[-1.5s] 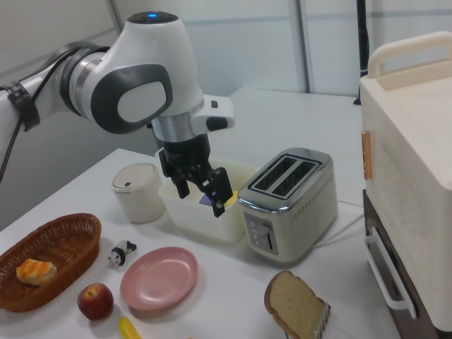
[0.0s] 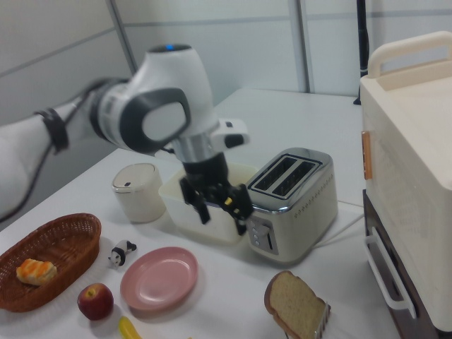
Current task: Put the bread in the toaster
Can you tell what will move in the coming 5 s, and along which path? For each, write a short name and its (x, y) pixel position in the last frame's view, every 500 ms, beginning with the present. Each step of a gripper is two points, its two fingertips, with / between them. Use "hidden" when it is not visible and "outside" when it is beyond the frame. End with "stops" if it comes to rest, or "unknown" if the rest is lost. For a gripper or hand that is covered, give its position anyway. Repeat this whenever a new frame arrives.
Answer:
slice of bread: (296, 308) (296, 308) (296, 308) (297, 308) (300, 293) (294, 238) (288, 178) (283, 166) (281, 166) (294, 179) (299, 180)
gripper: (243, 232)/(209, 223) (281, 259)/(247, 256) (288, 282)/(258, 281) (286, 287)/(275, 287) (286, 275)/(282, 275) (283, 212)/(279, 212) (273, 159)/(269, 158) (267, 148)/(264, 147) (266, 154)/(263, 153) (276, 160)/(258, 151) (256, 186)/(230, 171)

